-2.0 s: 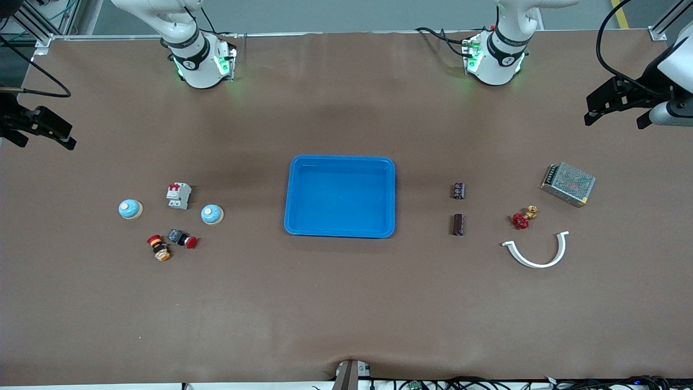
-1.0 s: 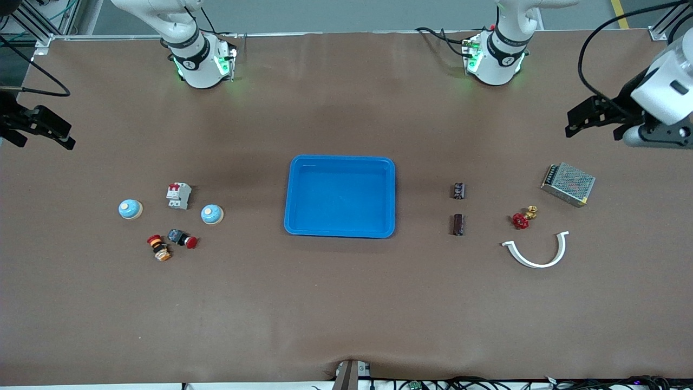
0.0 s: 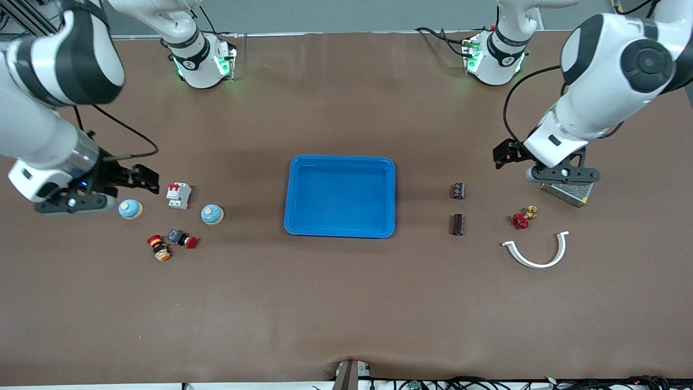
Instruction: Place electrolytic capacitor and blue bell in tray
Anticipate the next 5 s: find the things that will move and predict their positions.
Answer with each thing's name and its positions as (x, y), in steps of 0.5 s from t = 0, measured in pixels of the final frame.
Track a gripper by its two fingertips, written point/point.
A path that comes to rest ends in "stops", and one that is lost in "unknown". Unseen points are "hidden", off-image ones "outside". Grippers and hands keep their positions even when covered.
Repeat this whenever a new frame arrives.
robot's left gripper: (498, 166)/(535, 169) (477, 173)/(511, 173) (464, 175)/(495, 174) (455, 174)/(484, 174) (451, 180)/(479, 180) (452, 185)/(480, 186) (450, 188)/(477, 189) (449, 189)/(476, 191) (449, 194)/(472, 194) (454, 195)/(464, 194) (462, 196)/(472, 193)
robot's right gripper: (117, 193)/(156, 190) (162, 213)/(196, 208) (177, 218)/(209, 213) (184, 217)/(214, 211) (186, 218)/(215, 212) (188, 220)/(217, 214) (192, 221)/(220, 215) (193, 220)/(221, 214) (195, 221)/(223, 215) stops

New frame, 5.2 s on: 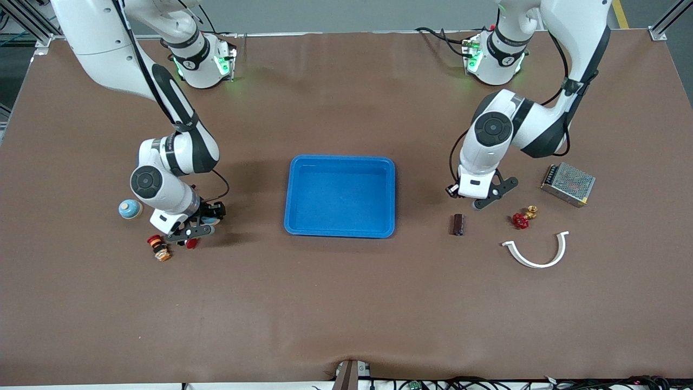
blue bell: (212, 215) (210, 212) (222, 207) (263, 194) (288, 184) (302, 178) (308, 177) stops
black electrolytic capacitor: (456, 191) (444, 190) (413, 187) (377, 183) (368, 188) (368, 191) stops
robot's left gripper: (459, 195)/(467, 189) (440, 193)/(446, 184) (410, 191)/(412, 181) (374, 186)/(374, 176) (367, 192)/(367, 182) (367, 193)/(367, 184) (366, 195)/(367, 186) (367, 196)/(368, 187) (368, 198)/(368, 189) (367, 207)/(371, 183) (369, 210)/(373, 184)
robot's right gripper: (201, 221)/(220, 217) (198, 217)/(218, 213) (209, 212)/(230, 209) (250, 196)/(271, 196) (277, 185)/(296, 186) (289, 177)/(308, 179) (295, 178)/(314, 180) (304, 178)/(323, 180) (302, 178)/(324, 180) (293, 174)/(321, 176) (240, 169)/(271, 167)

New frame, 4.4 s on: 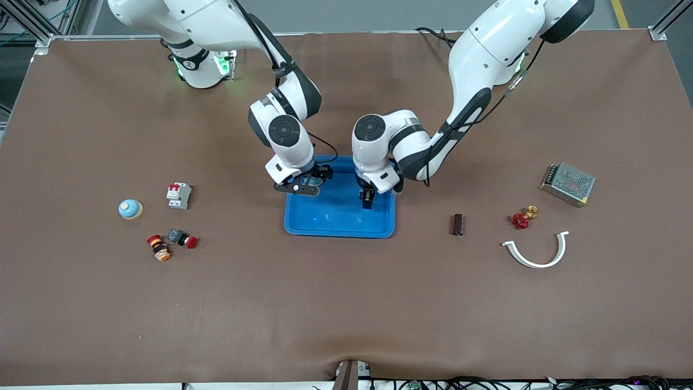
robot's left gripper: (368, 205)/(371, 184) (367, 210)/(370, 184) (385, 214)/(394, 187) (406, 219)/(422, 194) (429, 226)/(453, 205) (438, 230)/(469, 220) (441, 232)/(471, 228) (440, 226)/(470, 227) (444, 223)/(473, 225) (447, 224)/(476, 227) (454, 226)/(466, 227)
robot's right gripper: (297, 176)/(323, 179) (257, 169)/(288, 168) (193, 173)/(227, 164) (128, 190)/(160, 175) (106, 206)/(135, 189) (112, 216)/(137, 198) (115, 216)/(138, 198) (118, 217)/(141, 199) (120, 217)/(140, 201) (123, 216)/(139, 204) (121, 218)/(136, 206)

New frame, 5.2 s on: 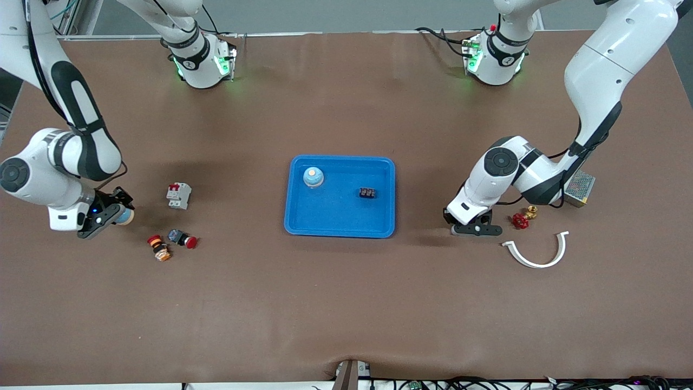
blue bell: (122, 215) (126, 217) (182, 208) (237, 200) (281, 197) (302, 201) (308, 203) stops
dark brown electrolytic capacitor: (458, 224) (456, 224) (439, 218) (422, 212) (396, 205) (376, 209) (368, 212) stops
robot's left gripper: (455, 227)/(464, 227) (454, 228)/(462, 227) (439, 222)/(446, 217) (418, 216)/(422, 208) (394, 210)/(396, 201) (377, 212)/(378, 204) (369, 215)/(371, 207) stops
robot's right gripper: (114, 221)/(130, 208) (115, 222)/(134, 209) (160, 218)/(182, 209) (230, 199)/(252, 196) (274, 196)/(295, 196) (292, 201)/(312, 202) (299, 202)/(318, 203) (302, 202)/(321, 203) stops

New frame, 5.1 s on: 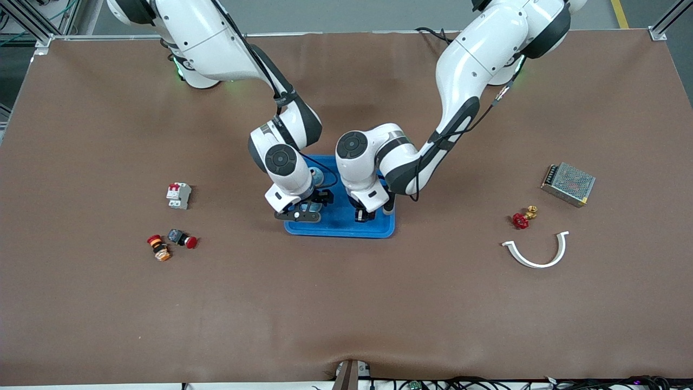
robot's left gripper: (365, 218)/(367, 210) (363, 225)/(368, 201) (374, 227)/(382, 200) (406, 237)/(416, 207) (442, 244)/(454, 214) (484, 249)/(500, 217) (519, 245)/(541, 215) (564, 216)/(597, 195) (593, 177)/(633, 161) (590, 144)/(638, 140) (577, 137)/(625, 138)
robot's right gripper: (298, 202)/(325, 203) (288, 187)/(318, 188) (229, 156)/(264, 154) (133, 131)/(172, 126) (75, 141)/(114, 138) (50, 145)/(92, 144) (37, 146)/(81, 145) (18, 144)/(64, 143) stops

